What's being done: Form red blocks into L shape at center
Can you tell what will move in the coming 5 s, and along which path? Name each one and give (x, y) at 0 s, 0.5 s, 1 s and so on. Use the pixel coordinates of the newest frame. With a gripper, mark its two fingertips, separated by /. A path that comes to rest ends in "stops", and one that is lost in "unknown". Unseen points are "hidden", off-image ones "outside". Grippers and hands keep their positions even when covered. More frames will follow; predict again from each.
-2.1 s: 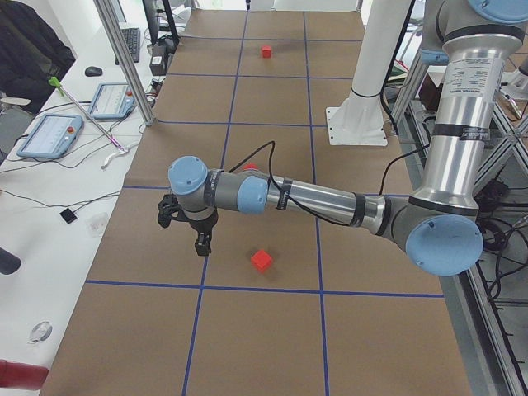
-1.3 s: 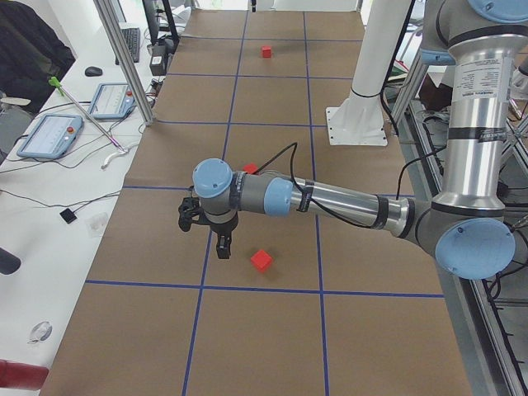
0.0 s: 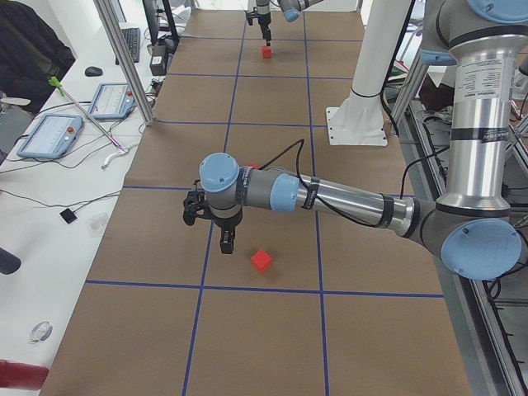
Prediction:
red cube: (266, 52) (266, 52) (266, 52) (260, 61) (253, 74) (258, 103) (263, 114) (266, 119) stops
robot's left gripper: (230, 249)/(234, 221) (230, 248)/(234, 220) (230, 247)/(234, 219) (229, 244)/(234, 216) (229, 239)/(234, 211) (230, 236)/(235, 209) (230, 235)/(235, 208) (230, 235)/(235, 208) (229, 234)/(235, 206) (235, 204)/(236, 180) (250, 177)/(246, 158)
robot's right gripper: (269, 47)/(265, 40) (267, 55)/(265, 48) (267, 57)/(266, 52) (261, 53)/(260, 49) (253, 79)/(254, 75) (258, 111)/(260, 106) (263, 121)/(265, 115) (264, 124)/(266, 118) (266, 126)/(268, 120) (265, 125)/(267, 114) (259, 106)/(262, 97)

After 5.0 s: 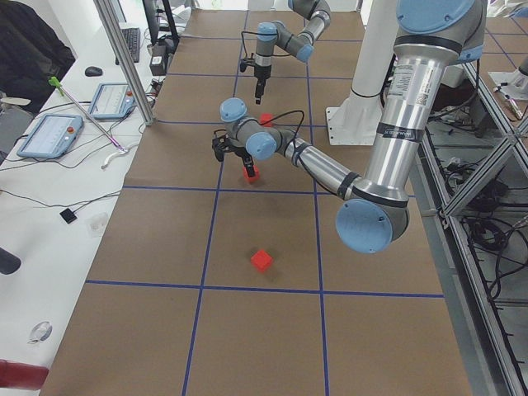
red cube: (251, 172) (251, 172) (251, 172) (251, 172) (250, 166) (247, 154) (240, 126) (241, 114) (247, 115) (251, 117) (253, 120)
robot's left gripper: (252, 176)/(247, 158) (257, 171)/(251, 155) (254, 173)/(247, 158) (253, 179)/(245, 165) (254, 179)/(248, 168) (251, 156)/(247, 148) (239, 125)/(239, 117) (242, 118)/(243, 111) (248, 121)/(250, 114) (252, 123)/(253, 117) (254, 125)/(256, 118)
robot's right gripper: (258, 105)/(261, 96) (256, 99)/(258, 91) (255, 99)/(258, 90) (255, 99)/(258, 90) (253, 97)/(256, 88) (249, 80)/(252, 72) (247, 68)/(250, 61) stops

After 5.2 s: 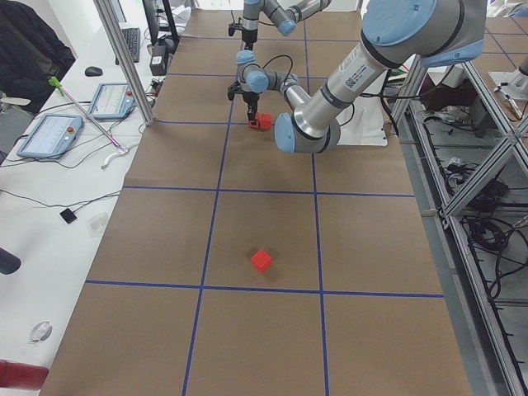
robot's left gripper: (254, 125)/(256, 119) (254, 125)/(256, 119) (255, 126)/(256, 119) (255, 126)/(256, 119) (256, 126)/(257, 115) (255, 117)/(257, 105) (256, 139)/(259, 125) (247, 194)/(256, 178) (243, 254)/(259, 237) (248, 265)/(265, 248) (251, 264)/(266, 246)

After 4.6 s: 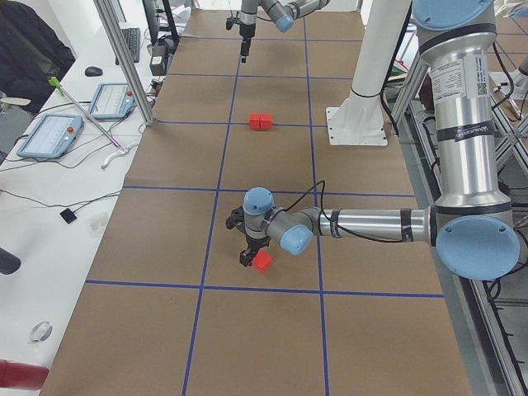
red cube: (262, 261) (262, 261) (262, 260) (257, 222) (251, 184) (255, 150) (261, 131) (257, 127) stops
robot's left gripper: (249, 264)/(265, 246) (251, 265)/(266, 247) (252, 268)/(264, 252) (244, 249)/(252, 238) (240, 196)/(243, 185) (258, 149)/(253, 141) (266, 132)/(257, 128) (262, 129)/(252, 128) stops
robot's right gripper: (244, 63)/(247, 57) (244, 63)/(247, 56) (246, 55)/(248, 48) (250, 39)/(250, 32) (252, 35)/(252, 28) (254, 31)/(254, 24) stops

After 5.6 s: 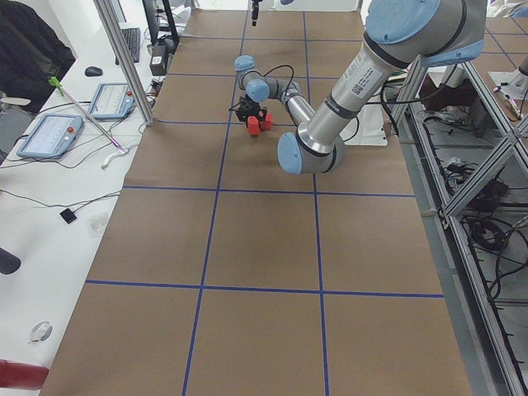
robot's left gripper: (259, 128)/(249, 128) (260, 128)/(249, 128) (260, 128)/(250, 129) (260, 128)/(250, 128) (260, 129)/(249, 129) (260, 128)/(249, 128) (264, 126)/(246, 126) (265, 123)/(247, 122) (283, 143)/(266, 134) (276, 174)/(269, 156) (249, 223)/(254, 199)

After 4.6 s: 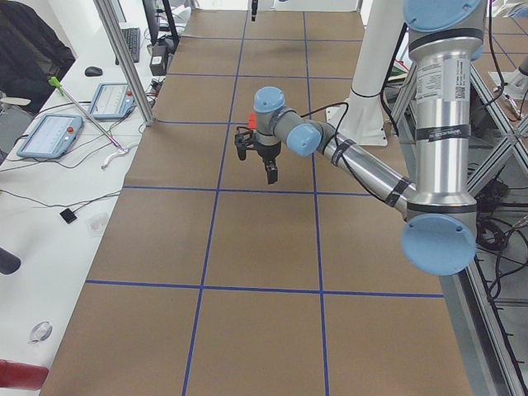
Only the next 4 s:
robot's left gripper: (270, 184)/(266, 164) (245, 237)/(251, 211) (235, 269)/(244, 241) (234, 275)/(242, 246) stops
robot's right gripper: (254, 21)/(254, 15) (255, 14)/(255, 7) stops

